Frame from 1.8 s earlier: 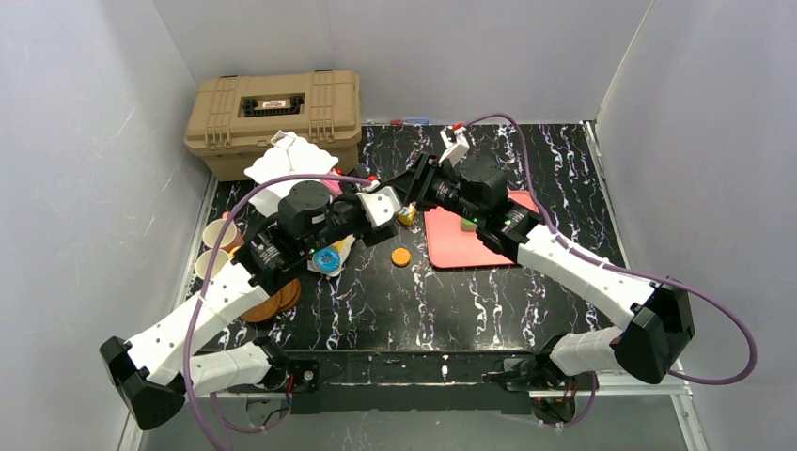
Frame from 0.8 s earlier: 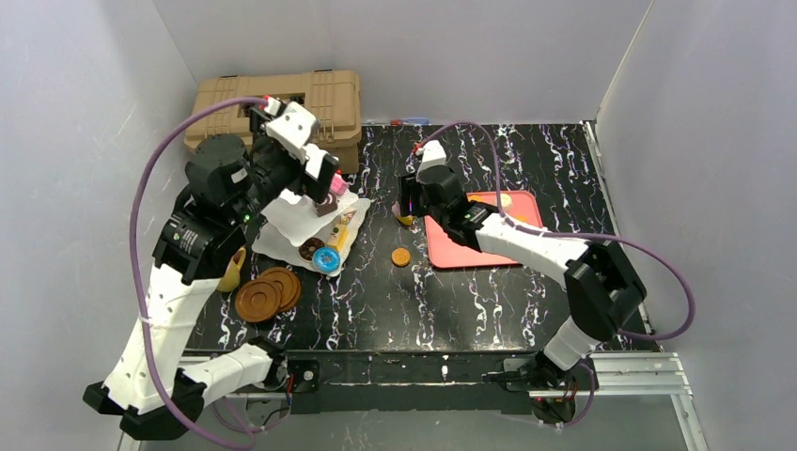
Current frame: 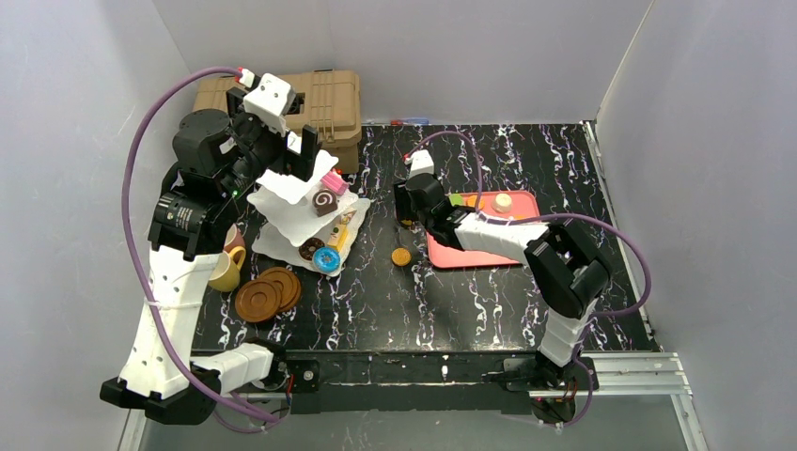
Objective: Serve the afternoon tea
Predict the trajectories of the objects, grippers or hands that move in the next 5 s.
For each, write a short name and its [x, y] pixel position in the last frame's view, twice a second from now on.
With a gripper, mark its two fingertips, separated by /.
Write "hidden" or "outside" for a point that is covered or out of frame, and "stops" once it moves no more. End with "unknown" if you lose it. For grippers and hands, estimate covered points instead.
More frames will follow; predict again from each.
yellow cake slice: [406, 214] [406, 214] [395, 197] [333, 221] [315, 221] [309, 218] stops
robot's right gripper: [398, 202]/[418, 197] [404, 200]/[413, 198] [397, 186]/[407, 183] [336, 210]/[345, 203] [317, 214]/[325, 207] [311, 208]/[320, 202] [305, 212]/[324, 200] [310, 208]/[328, 197] [364, 239]/[382, 229] [395, 249]/[413, 240] [397, 251]/[416, 242]

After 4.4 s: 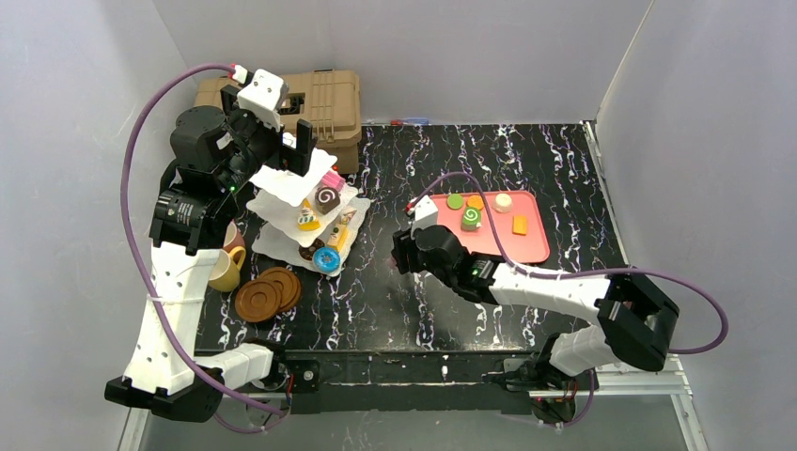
round orange biscuit: hidden [401, 257] hidden [389, 235] [353, 174] [320, 136] [310, 152] [309, 162] stops
robot's left gripper: [271, 115]/[316, 136] [271, 115]/[316, 136] [271, 115]/[316, 136] [270, 115]/[316, 136] [266, 114]/[313, 134] [240, 122]/[288, 133] [242, 132]/[288, 142] [243, 133]/[288, 143] [245, 135]/[289, 147] [269, 125]/[296, 138] [293, 131]/[298, 134]
robot's right gripper: [393, 250]/[411, 242] [397, 250]/[416, 242] [394, 252]/[414, 243] [395, 247]/[407, 241] [355, 152]/[370, 144] [317, 146]/[331, 138] [311, 150]/[325, 141] [307, 152]/[326, 141] [318, 153]/[335, 143] [389, 155]/[408, 148] [423, 177]/[442, 171]

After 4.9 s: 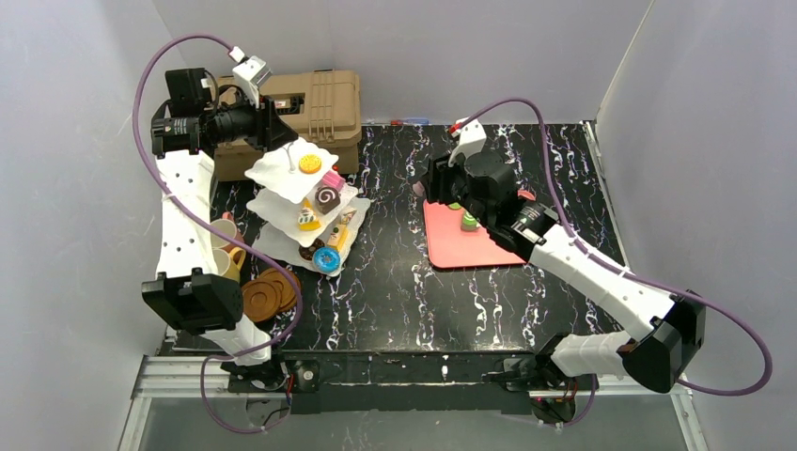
white three-tier dessert stand: [305, 209] [319, 209] [337, 212] stops
yellow cake slice: [308, 217] [323, 218] [342, 222] [350, 225] [349, 225] [349, 225] [349, 225] [349, 225] hidden hidden hidden
round orange biscuit: [309, 163] [325, 161] [339, 162] stops
green swirl roll cake: [471, 219] [471, 219] [471, 219] [471, 219] [471, 219] [471, 219] [458, 214] [419, 205] [365, 223] [326, 232] [321, 225]
blue donut: [326, 259] [337, 260] [358, 263] [368, 265] stops
chocolate donut: [311, 249] [321, 249] [340, 253] [349, 258] stops
chocolate swirl roll cake: [326, 198] [342, 200] [360, 203] [364, 205] [361, 206] [361, 206] [361, 206] [361, 206] hidden hidden hidden
pink cake slice: [333, 182] [349, 182] [366, 183] [369, 185] [366, 187] [366, 187] [366, 187] [366, 187] hidden hidden hidden
robot's left gripper: [292, 130]/[298, 134] [313, 131]/[314, 131] [334, 132]/[335, 133] [333, 142]/[339, 144] [316, 128]/[352, 145] [302, 130]/[340, 151] [293, 130]/[332, 153] stops
robot's right gripper: [421, 176]/[440, 170] [432, 188]/[451, 183] [451, 194]/[470, 191] [465, 203]/[485, 201] [467, 201]/[489, 202] [463, 205]/[485, 206] [469, 206]/[475, 206] [426, 195]/[433, 193] [358, 223]/[365, 219] [332, 219]/[339, 215] [321, 220]/[339, 211]

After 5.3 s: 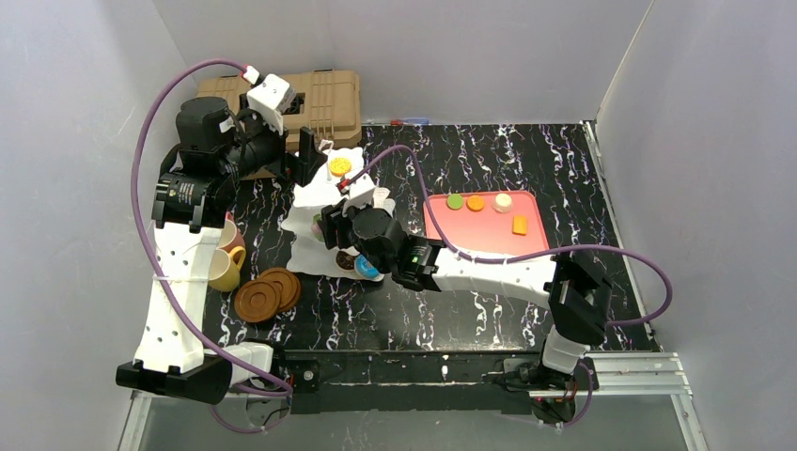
round orange biscuit: [340, 167] [340, 167] [340, 166] [340, 164] [334, 163] [327, 161] stops
blue donut: [367, 265] [367, 265] [367, 265] [368, 265] [371, 261] [376, 248] stops
chocolate swirl roll cake: hidden hidden [361, 206] [361, 206] [358, 202] [352, 195] stops
robot's left gripper: [290, 133]/[327, 155] [290, 133]/[327, 156] [311, 133]/[334, 153] [331, 145]/[332, 146] [325, 143]/[326, 143] [320, 136]/[326, 135] [314, 134]/[354, 146] [290, 106]/[304, 149] [319, 116]/[321, 160] [331, 125]/[329, 155] [337, 140]/[335, 158]
robot's right gripper: [318, 219]/[339, 209] [354, 214]/[373, 205] [399, 214]/[418, 208] [433, 200]/[452, 197] [450, 192]/[469, 191] [478, 188]/[496, 189] [478, 195]/[495, 197] stops

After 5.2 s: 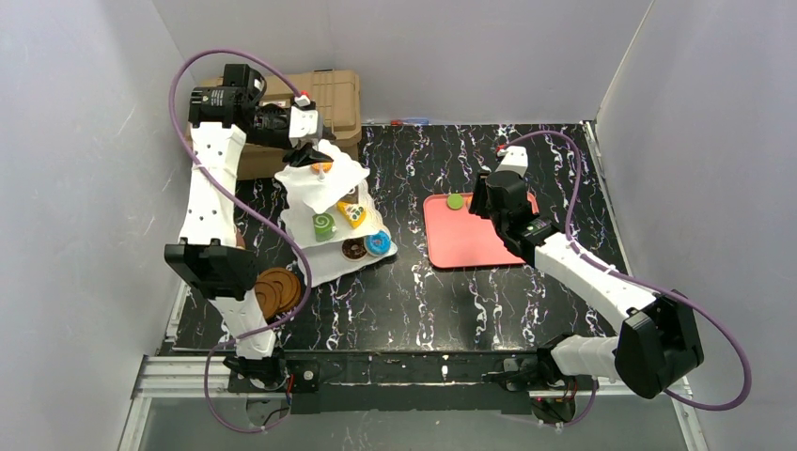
white three-tier dessert stand: [333, 217] [344, 225] [351, 226] [351, 225] [351, 225] [351, 225] [351, 225] [351, 225] [351, 226] [353, 224] [356, 222]
yellow cake slice: [352, 213] [365, 215] [374, 209] [372, 209] [371, 209] [371, 209] [371, 209] [371, 209] [370, 211] [373, 207] hidden
round orange biscuit: [321, 164] [330, 171] [334, 178] [329, 176] [328, 175] [328, 175] [329, 175] [326, 179] [322, 187] [326, 188] [335, 192]
green swirl roll cake: [324, 225] [341, 233] [354, 232] [354, 232] [354, 232] [354, 232] [354, 232] [354, 232] [353, 234] [359, 231] [370, 228]
blue donut: [377, 244] [391, 244] [397, 233] [397, 233] [397, 233] [397, 233] [397, 233] [397, 233] [397, 233] [401, 228] [402, 219]
chocolate donut: [354, 248] [369, 253] [378, 247] [379, 247] [379, 247] [379, 247] [379, 247] [379, 247] [379, 247] [384, 244] hidden
robot's left gripper: [336, 142]/[335, 159] [348, 149]/[351, 167] [352, 146]/[358, 163] [350, 143]/[359, 158] [325, 118]/[350, 157] [335, 136]/[344, 171] [341, 139]/[344, 161] [343, 148]/[343, 154] [342, 149]/[342, 150] [344, 144]/[345, 145] [353, 147]/[354, 148]

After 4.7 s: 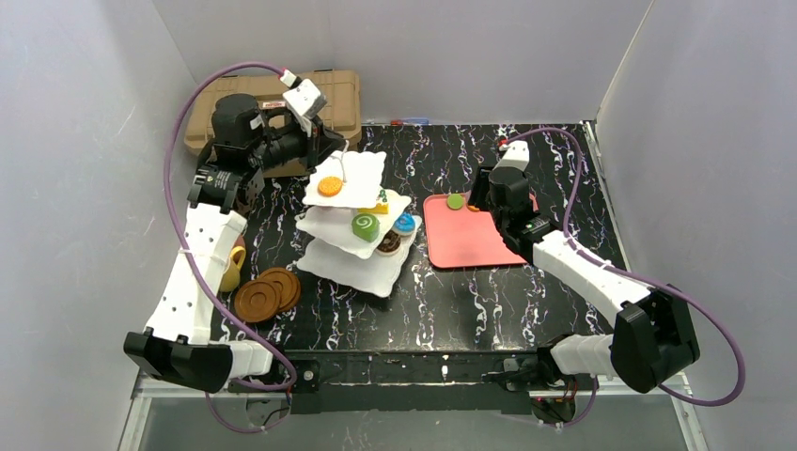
round cream pastry: hidden hidden hidden hidden hidden hidden [451, 206] [429, 234] [398, 267] [387, 268] [384, 270]
robot's left gripper: [345, 139]/[346, 140] [351, 151]/[352, 152] [335, 139]/[358, 155] [306, 124]/[350, 151] [295, 116]/[342, 142] [283, 109]/[332, 133] [275, 108]/[326, 132] [271, 105]/[323, 128] stops
robot's right gripper: [474, 185]/[491, 186] [474, 185]/[491, 187] [482, 183]/[498, 185] [498, 185]/[514, 188] [498, 186]/[519, 190] [503, 191]/[515, 193] [499, 187]/[506, 188] [432, 238]/[439, 237] [407, 258]/[413, 256] [392, 260]/[404, 257] [390, 255]/[408, 250]

